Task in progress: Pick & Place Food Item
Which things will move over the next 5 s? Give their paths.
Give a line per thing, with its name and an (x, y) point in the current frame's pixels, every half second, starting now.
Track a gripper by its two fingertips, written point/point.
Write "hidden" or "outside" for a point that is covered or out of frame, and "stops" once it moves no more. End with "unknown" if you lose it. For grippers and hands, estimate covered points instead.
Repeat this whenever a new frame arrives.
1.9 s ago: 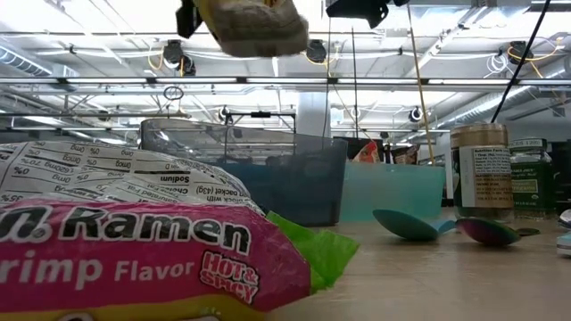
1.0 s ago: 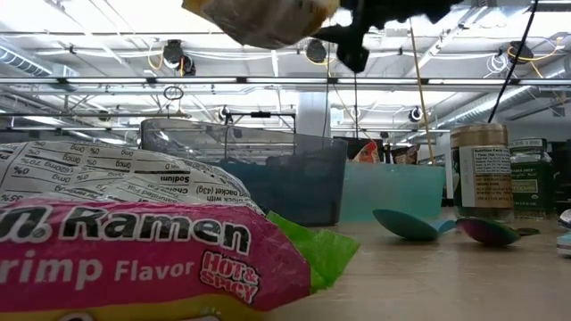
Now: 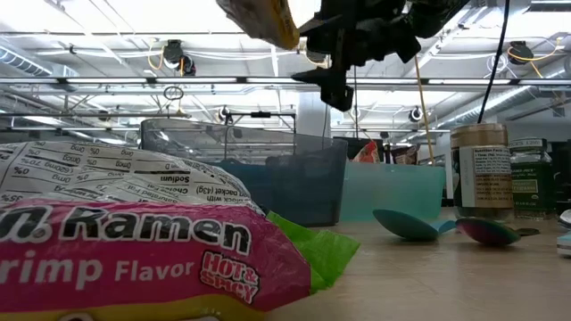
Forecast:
yellow snack packet: (258, 9) (252, 10) (250, 28) (249, 27) (249, 22) (247, 17) (263, 18) (285, 25) (296, 71) (307, 118) (312, 150)
robot's left gripper: outside outside (246, 3)/(246, 3) (247, 3)/(247, 3) outside outside outside outside (235, 41)/(248, 37) (228, 58)/(241, 54) (228, 58)/(241, 54)
robot's right gripper: (295, 33)/(294, 72) (285, 17)/(282, 55) (285, 12)/(281, 48) (280, 27)/(281, 59) (273, 20)/(269, 53) (272, 21)/(270, 37) (277, 9)/(275, 17) (309, 11)/(309, 11) (330, 23)/(330, 23) (316, 93)/(316, 93) (318, 132)/(318, 132)

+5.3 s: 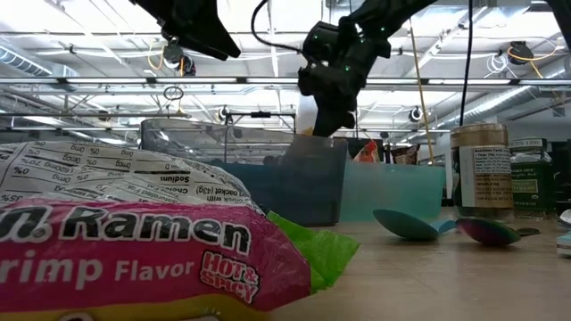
yellow snack packet: (310, 158) (317, 163) (312, 169) (309, 173) stops
robot's left gripper: (228, 57)/(240, 54) (229, 57)/(240, 54) (229, 60)/(241, 58) (229, 60)/(241, 58) (229, 62)/(243, 56) (235, 60)/(243, 40) (200, 28)/outside outside outside outside outside
robot's right gripper: (316, 143)/(316, 143) (326, 148)/(326, 148) (307, 141)/(308, 141) (303, 127)/(308, 132) (346, 37)/(346, 52) outside outside outside outside outside outside

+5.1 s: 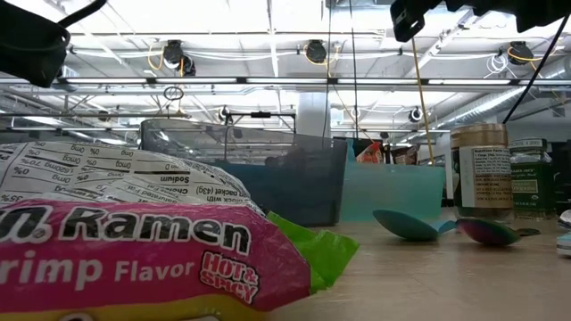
red and white snack packet: hidden hidden (86, 49) (179, 16) (269, 36) (292, 69) (293, 82) (295, 83) (354, 83) (397, 117) (404, 148)
robot's left gripper: outside outside outside outside outside (291, 28)/(291, 28) (292, 31)/(292, 31) (292, 31)/(292, 31) (270, 27)/(279, 20) (268, 43)/(279, 35) (266, 48)/(276, 41)
robot's right gripper: outside outside outside outside outside (311, 30)/(319, 47) (305, 51)/(312, 61) (313, 62)/(314, 63) (362, 55)/(362, 55) (397, 90)/(397, 90) (404, 121)/(404, 121)

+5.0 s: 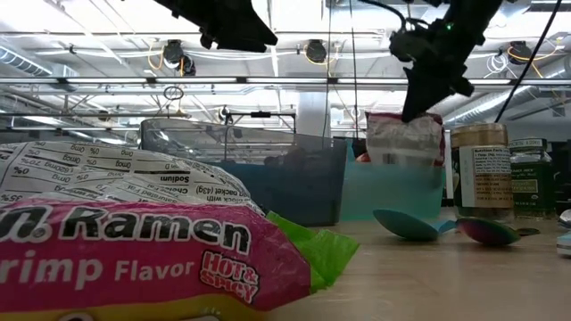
red and white snack packet: (404, 148) (406, 160) (402, 175) stops
pink ramen packet: (134, 239) (134, 239) (134, 239) (134, 239) (134, 239) (134, 239) (131, 236) (128, 200) (168, 83) (199, 19) (209, 27)
robot's left gripper: (266, 48)/(276, 41) (266, 49)/(276, 41) (266, 49)/(276, 41) (266, 49)/(276, 41) outside outside (47, 175)/outside (30, 213)/outside outside outside outside
robot's right gripper: (404, 121)/(404, 121) (411, 140)/(411, 140) (405, 150)/(405, 150) (388, 134)/(395, 139) (380, 23)/(381, 40) outside/(372, 8) outside outside outside outside outside/(297, 19)

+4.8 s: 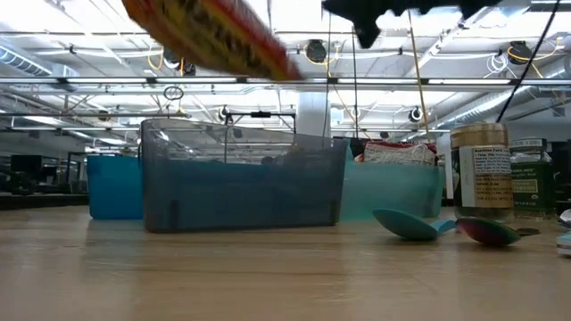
pink ramen packet: (210, 27) (209, 29) (207, 18) (198, 2) (171, 21) (165, 23) (158, 25) (198, 35) (299, 78) (338, 111) (367, 134)
robot's left gripper: outside outside outside outside outside outside outside outside outside (237, 12)/(239, 7) (235, 20)/(237, 16)
robot's right gripper: outside/(324, 4) outside/(245, 30) outside/(211, 32) outside outside/(204, 18) (201, 2)/(192, 33) outside/(188, 10) outside (310, 53)/(310, 53) (362, 97)/(362, 97) (378, 105)/(378, 105)

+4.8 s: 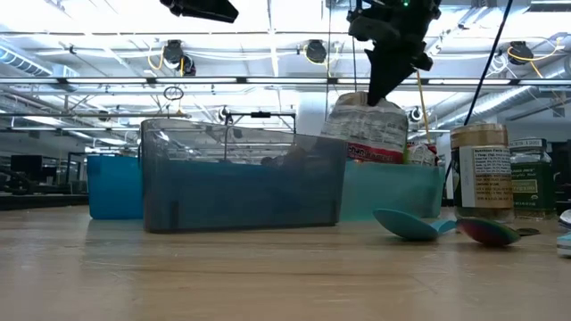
pink ramen packet: (364, 132) (374, 137) (383, 148) (384, 155) (381, 170) (379, 176) (379, 176) (379, 177) (373, 165) (379, 145) (394, 146)
robot's right gripper: (373, 104)/(373, 104) (383, 109)/(383, 109) (400, 127)/(400, 127) (398, 129)/(398, 129) (346, 109)/(350, 114) (346, 89)/(346, 103) (363, 146)/(358, 153) (364, 163)/(362, 166) (372, 147)/(372, 147) (385, 122)/(385, 122) (406, 128)/(406, 128)

